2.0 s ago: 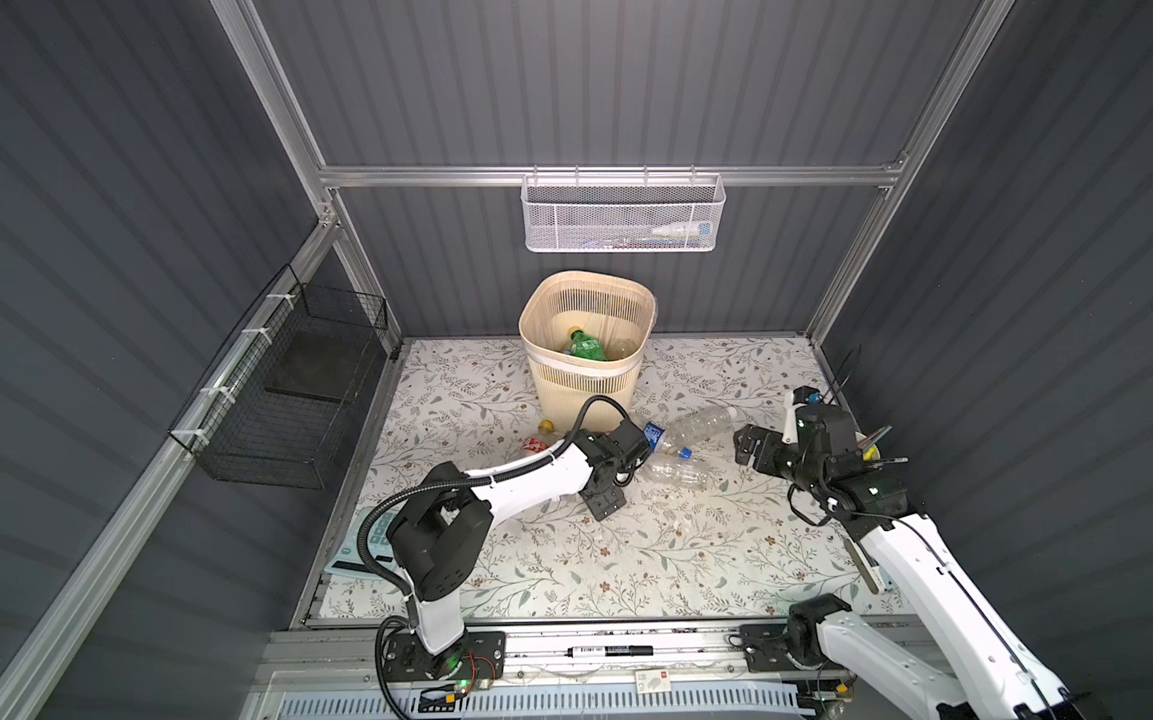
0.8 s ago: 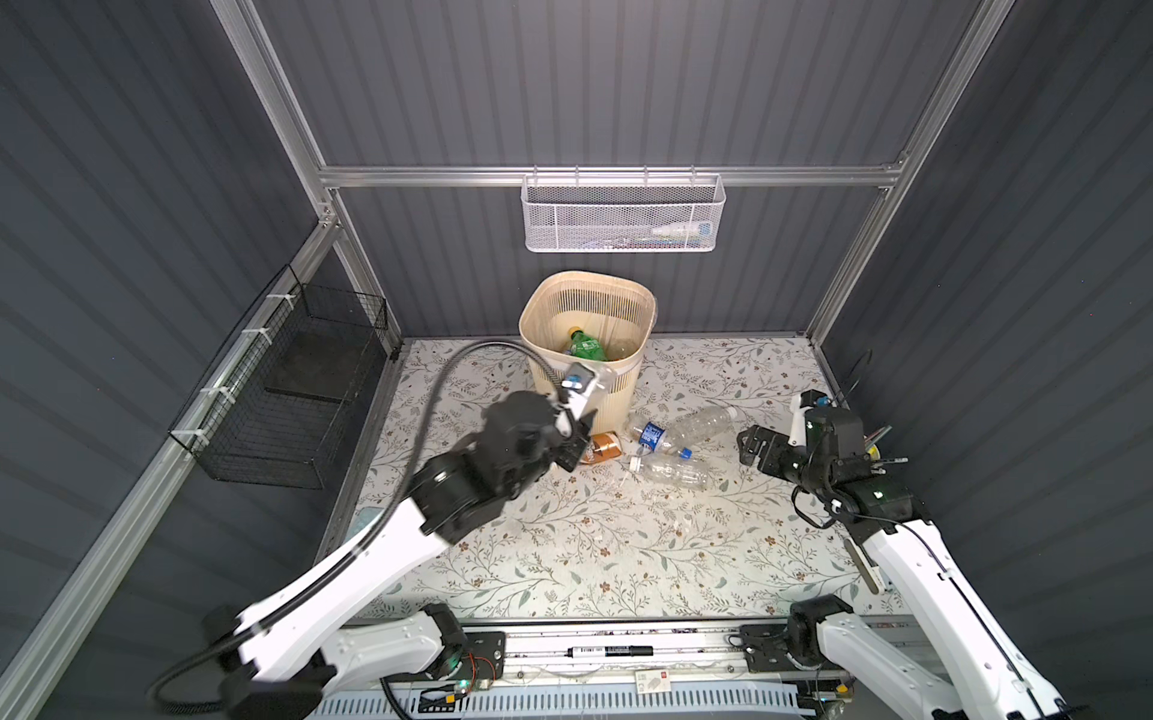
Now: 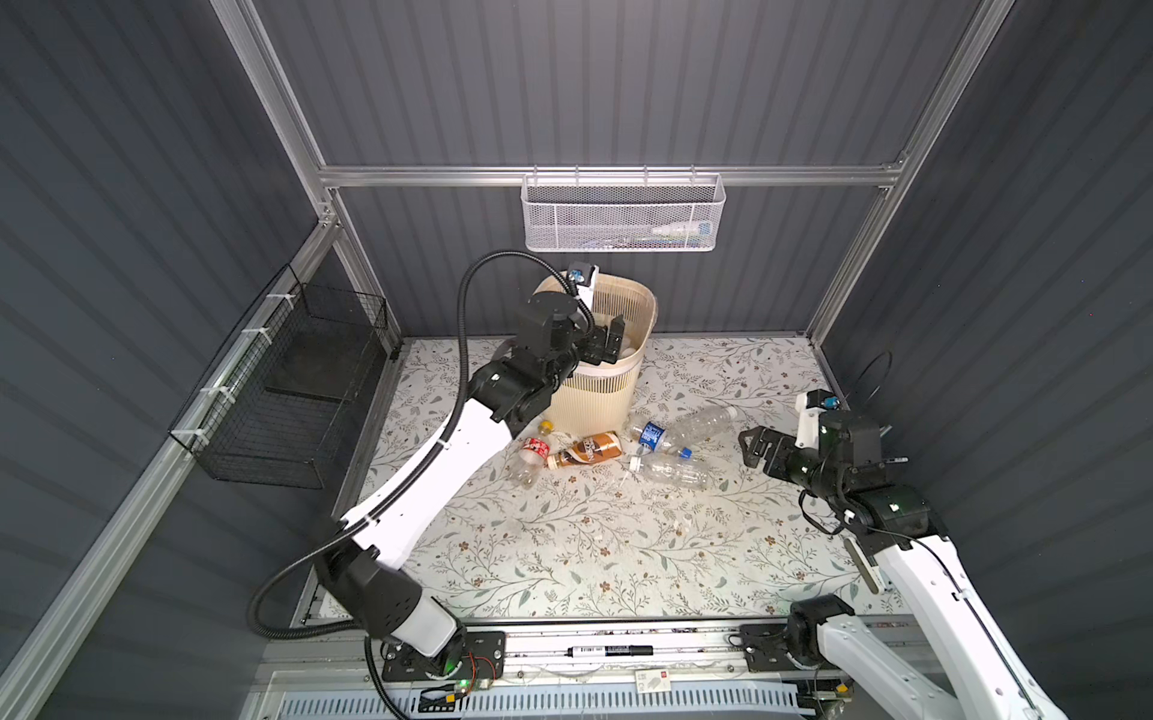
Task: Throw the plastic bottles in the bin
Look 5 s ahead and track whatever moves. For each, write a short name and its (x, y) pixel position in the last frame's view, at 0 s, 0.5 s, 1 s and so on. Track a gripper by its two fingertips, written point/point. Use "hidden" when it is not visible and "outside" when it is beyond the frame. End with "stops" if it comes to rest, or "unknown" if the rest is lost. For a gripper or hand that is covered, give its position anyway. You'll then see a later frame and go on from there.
clear bottle with blue-white cap: (672, 470) (672, 470) (672, 470) (672, 470) (667, 468) (667, 468) (680, 441) (756, 309) (636, 315) (597, 333) (602, 335)
left gripper: (596, 324)/(622, 320) (551, 375)/(574, 369) (517, 440)/(539, 436) (512, 463)/(535, 471) (511, 470)/(535, 483) (510, 474)/(533, 488) (511, 477)/(534, 491) (516, 477)/(539, 491) (521, 477)/(544, 493) (548, 481)/(571, 493) (591, 472)/(611, 486)
right gripper: (746, 463)/(742, 432) (719, 478)/(714, 449) (687, 502)/(671, 474) (671, 499)/(650, 477) (665, 499)/(643, 479) (665, 500)/(644, 479) (677, 481)/(658, 455) (743, 375)/(727, 327) (669, 328)/(656, 295) (690, 356)/(680, 326) (711, 451)/(705, 423)

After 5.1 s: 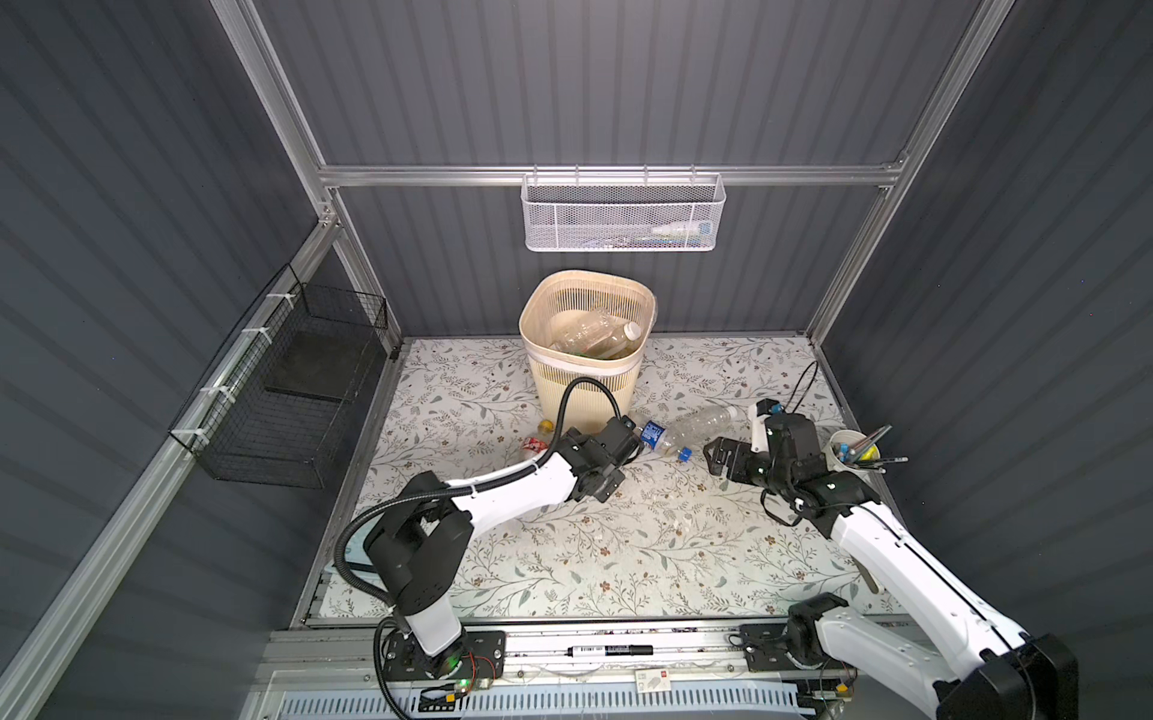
brown-label bottle: hidden hidden hidden hidden (555, 337) (598, 338) (603, 351) hidden hidden hidden hidden
left gripper: (600, 470)/(620, 484) (603, 462)/(625, 478) (603, 457)/(625, 473) (600, 461)/(623, 475) (539, 346)/(575, 351) (603, 293)/(629, 286) (531, 333)/(551, 324) (517, 450)/(539, 457) (520, 470)/(544, 483) (519, 486)/(542, 497) (519, 490)/(545, 499)
right gripper: (712, 473)/(706, 446) (716, 494)/(710, 469) (717, 499)/(712, 472) (715, 499)/(710, 472) (717, 488)/(710, 463) (717, 484)/(706, 457) (712, 481)/(704, 455) (676, 466)/(661, 439) (662, 463)/(646, 438) (654, 456)/(638, 433) (659, 467)/(644, 444)

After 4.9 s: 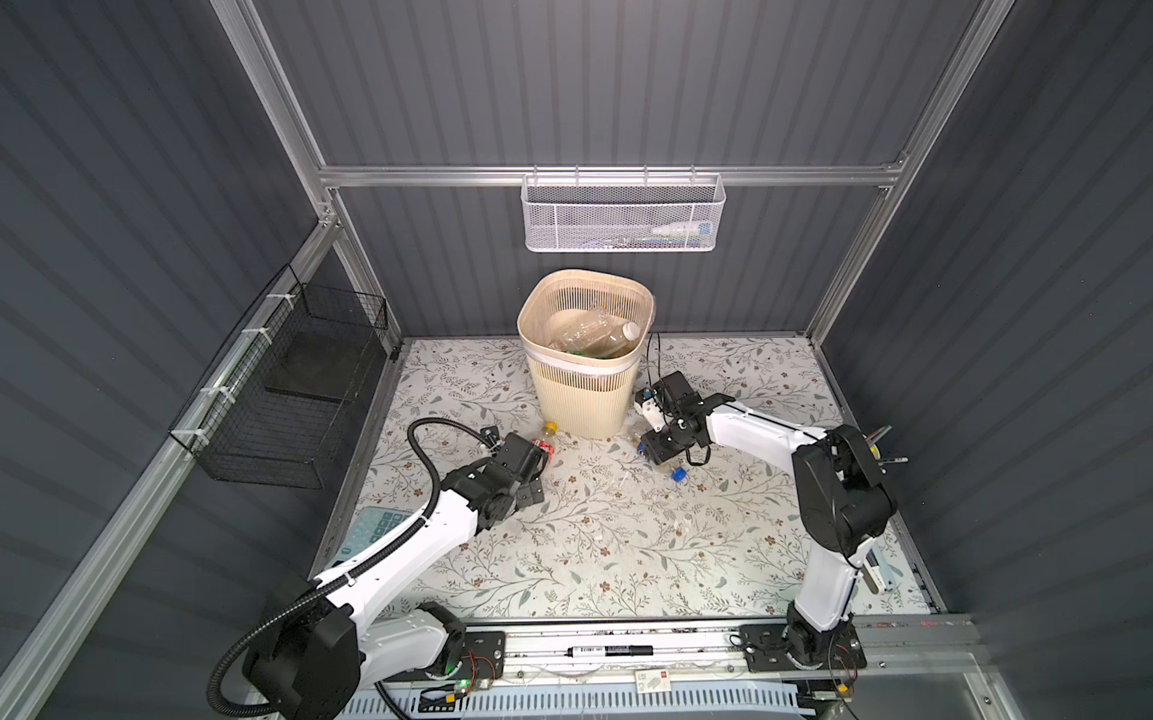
blue-label bottle with blue cap: (659, 452) (676, 490) (713, 418) (750, 347) (746, 309) (680, 323) (614, 336) (575, 342) stops
red-label bottle with yellow cap: (539, 455) (539, 455) (539, 455) (539, 455) (539, 455) (539, 455) (539, 455) (539, 456) (530, 440) (511, 353) (590, 339)
left gripper: (519, 490)/(544, 499) (522, 493)/(548, 500) (524, 495)/(548, 502) (525, 497)/(549, 505) (528, 494)/(553, 501) (533, 481)/(560, 488) (538, 468)/(568, 476) (535, 462)/(567, 469) (520, 446)/(549, 451) (495, 360)/(525, 356) (557, 330)/(582, 327)
right gripper: (658, 463)/(641, 439) (672, 499)/(658, 472) (707, 440)/(694, 404) (743, 382)/(731, 337) (760, 360)/(750, 313) (751, 390)/(741, 352) (742, 421)/(733, 391) (738, 453)/(729, 427) (741, 461)/(732, 436) (743, 454)/(734, 429) (748, 449)/(737, 423)

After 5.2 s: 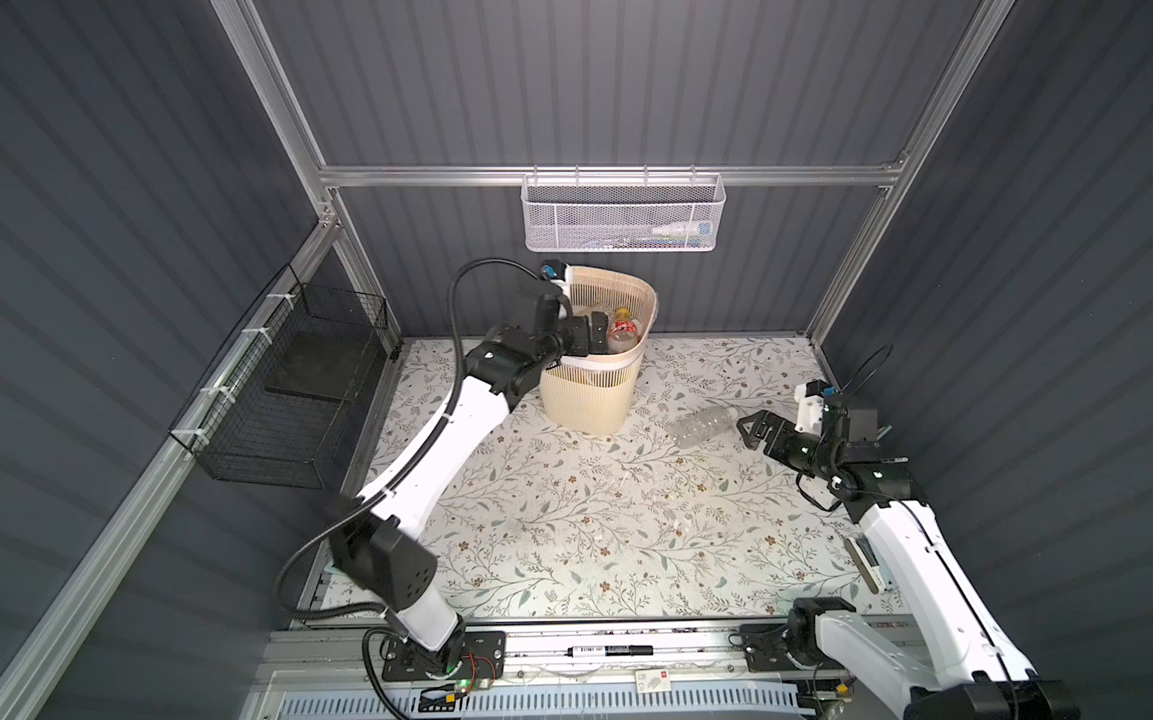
clear bottle with white cap: (704, 425) (704, 425) (704, 425) (712, 412) (740, 364) (787, 262) (707, 282) (627, 303) (578, 315) stops
left gripper: (582, 319)/(605, 315) (551, 324)/(573, 315) (520, 382)/(541, 373) (500, 422)/(522, 414) (493, 442)/(513, 435) (497, 452)/(516, 448) (493, 456)/(514, 454) (490, 459)/(511, 461) (484, 464)/(506, 468) (480, 467)/(503, 473) (466, 463)/(507, 467)
right gripper: (749, 446)/(739, 421) (735, 434)/(731, 412) (725, 432)/(703, 408) (721, 428)/(693, 404) (739, 391)/(716, 364) (795, 316)/(779, 267) (777, 356)/(767, 314) (760, 397)/(755, 361) (747, 439)/(748, 407) (743, 465)/(749, 432) (743, 460)/(749, 428)

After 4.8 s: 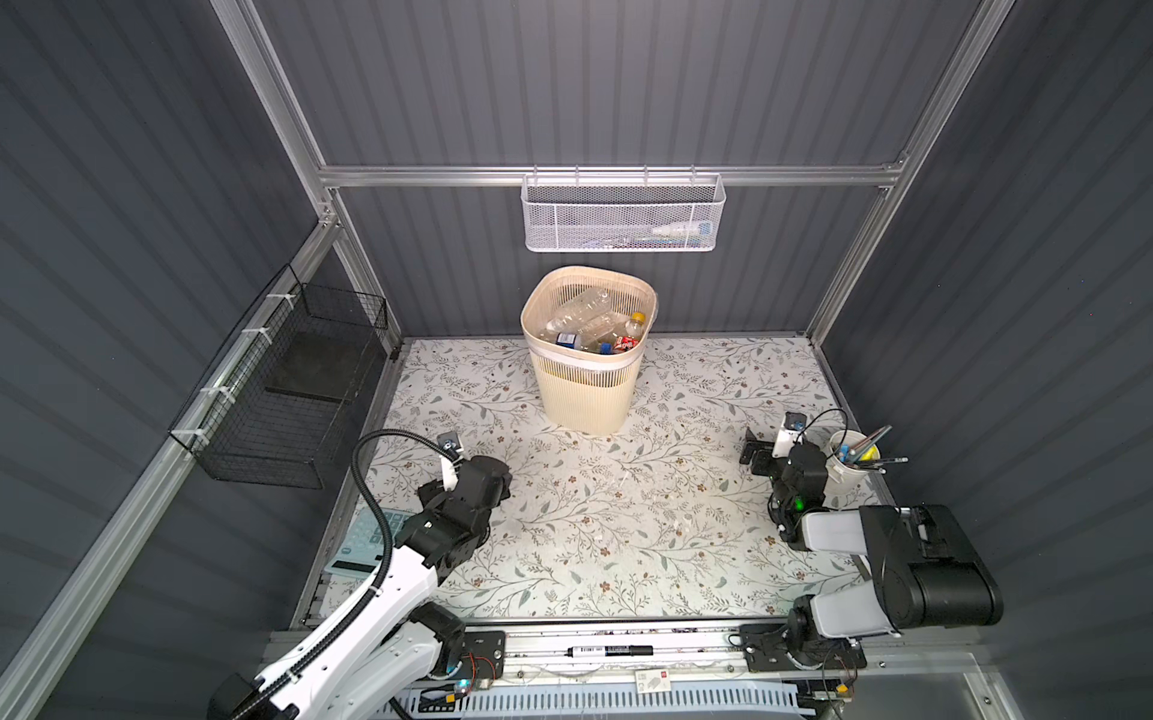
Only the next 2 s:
left gripper: (483, 466)/(508, 472) (441, 457)/(506, 459) (436, 453)/(497, 449) (431, 448)/(488, 440) (429, 446)/(485, 436)

